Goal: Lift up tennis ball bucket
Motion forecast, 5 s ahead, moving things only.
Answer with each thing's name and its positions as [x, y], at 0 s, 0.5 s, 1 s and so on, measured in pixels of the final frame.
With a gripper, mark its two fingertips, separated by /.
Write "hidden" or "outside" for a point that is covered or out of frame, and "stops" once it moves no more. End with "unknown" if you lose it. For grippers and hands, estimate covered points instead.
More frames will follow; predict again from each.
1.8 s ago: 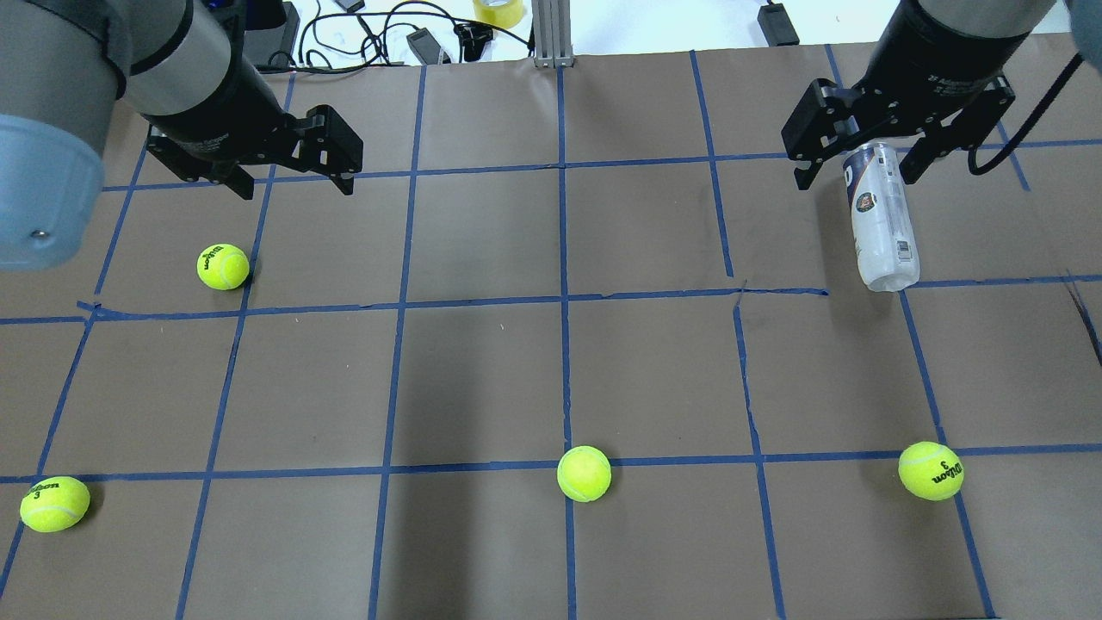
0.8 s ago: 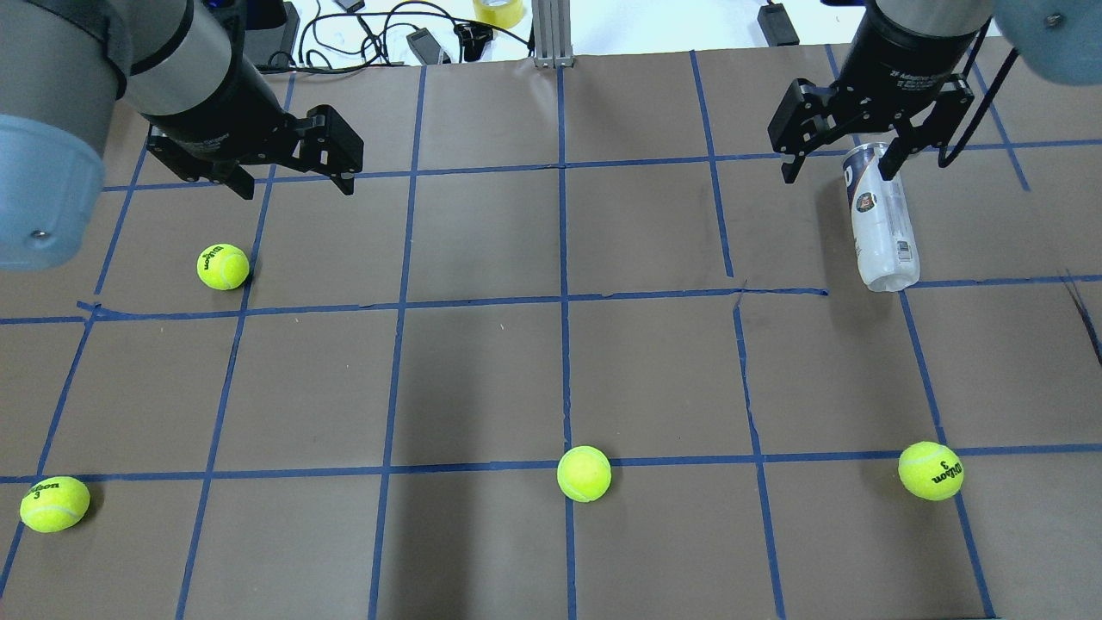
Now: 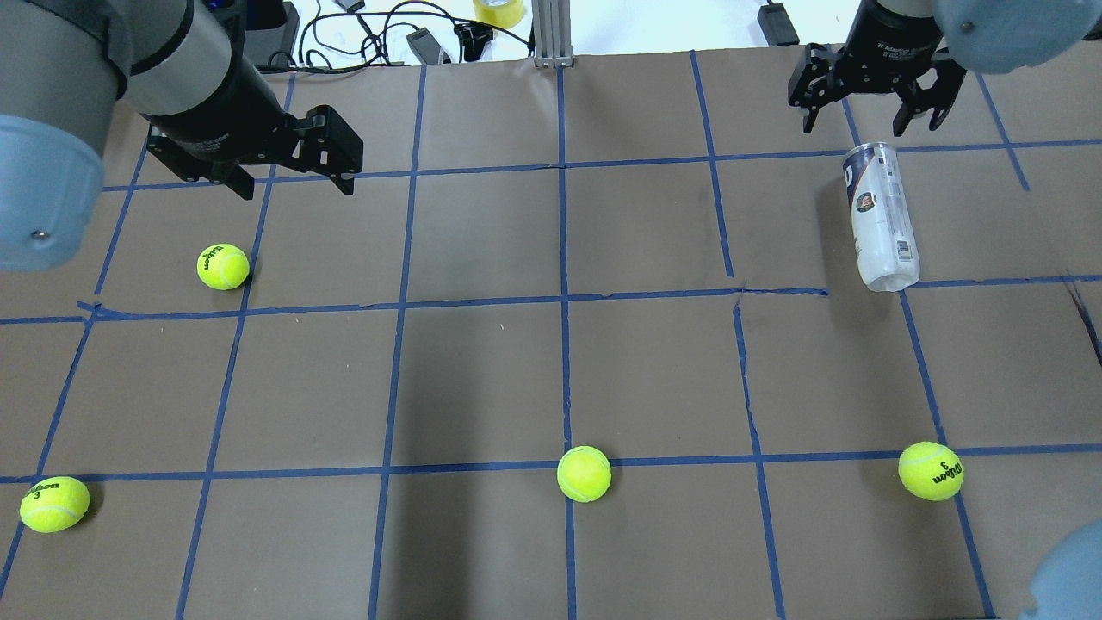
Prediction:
white tennis ball can: [882, 215] [882, 215] [882, 215] [882, 215] [882, 215] [879, 218] [875, 214] [871, 207] [853, 196] [782, 191] [704, 210]
robot's right gripper: [809, 127]/[892, 130] [829, 138]/[900, 148] [846, 140]/[911, 148] [847, 159]/[910, 161] [839, 166]/[897, 162] [831, 172]/[887, 167] [835, 177]/[882, 172] [834, 162]/[882, 156] [798, 151]/[841, 142] [706, 150]/[746, 130] [617, 193]/[645, 159]

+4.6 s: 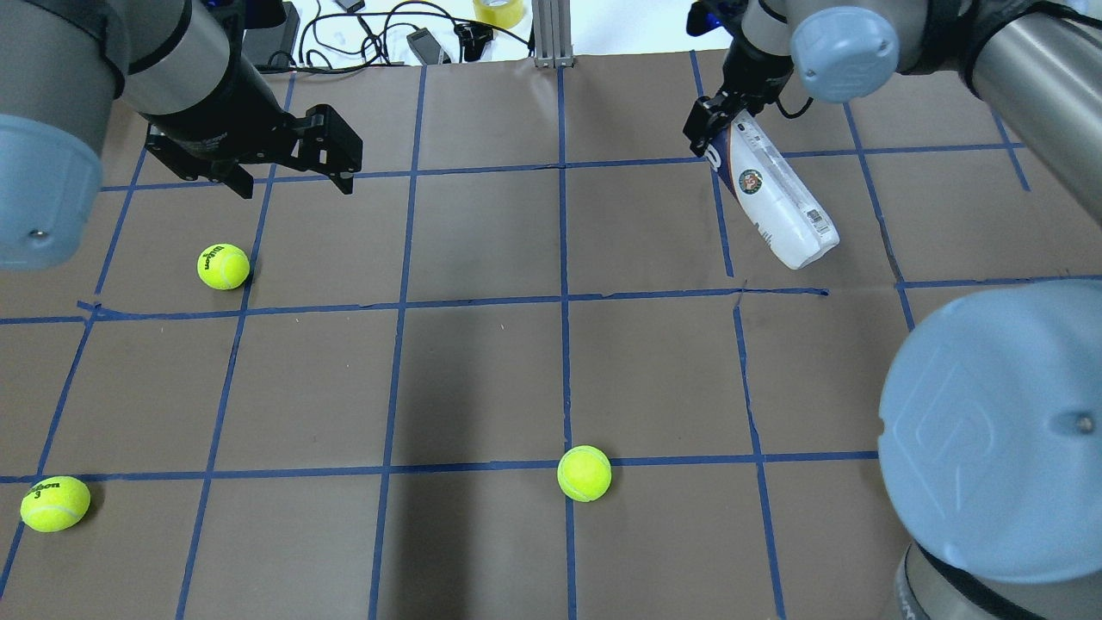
white tennis ball can: [771, 191] [694, 213] [651, 226] [611, 247] [576, 267] [559, 277] [550, 280] stops
robot's left gripper: [254, 190]/[345, 184] [254, 190]/[345, 184] [253, 190]/[344, 184] [253, 190]/[344, 184] [253, 190]/[344, 184] [252, 190]/[343, 184] [234, 191]/[328, 187] [258, 196]/[348, 190] [305, 225]/[387, 214] [365, 258]/[432, 239] [433, 254]/[484, 229]
robot's right gripper: [694, 153]/[733, 131] [607, 199]/[633, 164] [571, 225]/[585, 184] [523, 263]/[528, 219] [500, 295]/[498, 252] [485, 306]/[482, 264] [481, 307]/[479, 258] [493, 280]/[494, 229] [546, 238]/[556, 190] [641, 185]/[674, 147] [700, 160]/[765, 136]

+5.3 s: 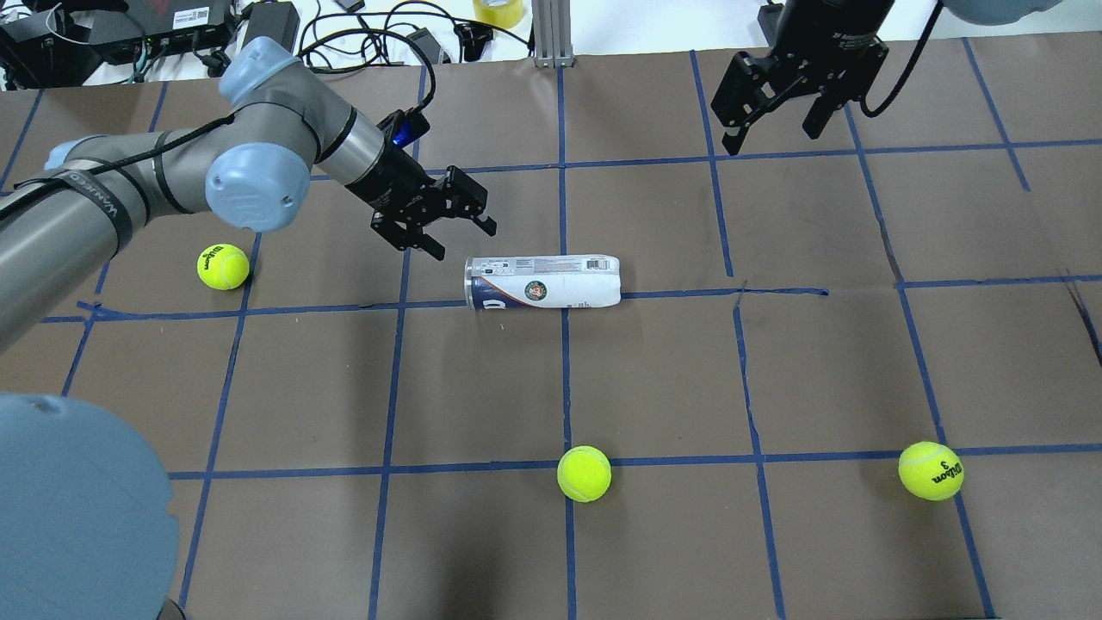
white tennis ball can: [542, 282] [545, 280] [548, 277] [536, 254] [509, 213] [497, 195] stops
robot's left gripper: [444, 252]/[492, 229] [472, 269]/[512, 244] [492, 272]/[513, 259] [508, 228]/[515, 222] [510, 169]/[513, 167] [477, 153]/[481, 153] [492, 158]/[496, 159] [509, 178]/[512, 179] [496, 174]/[533, 180] [468, 136]/[542, 148] [390, 157]/[483, 169]
robot's right gripper: [729, 149]/[803, 134] [769, 112]/[849, 97] [792, 108]/[873, 87] [799, 117]/[882, 97] [798, 123]/[881, 104] [802, 116]/[887, 98] [798, 115]/[883, 97] stops

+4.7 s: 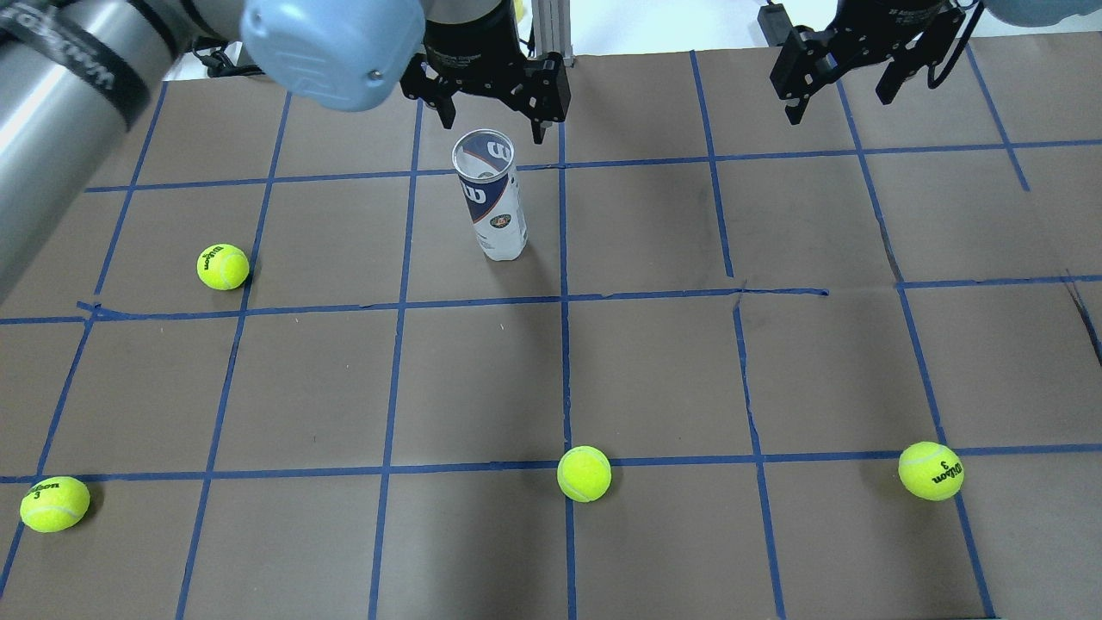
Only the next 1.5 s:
robot's left gripper: [450, 123]/[532, 135] [328, 184]/[426, 192] [222, 189]/[324, 191] [187, 208]/[288, 209]

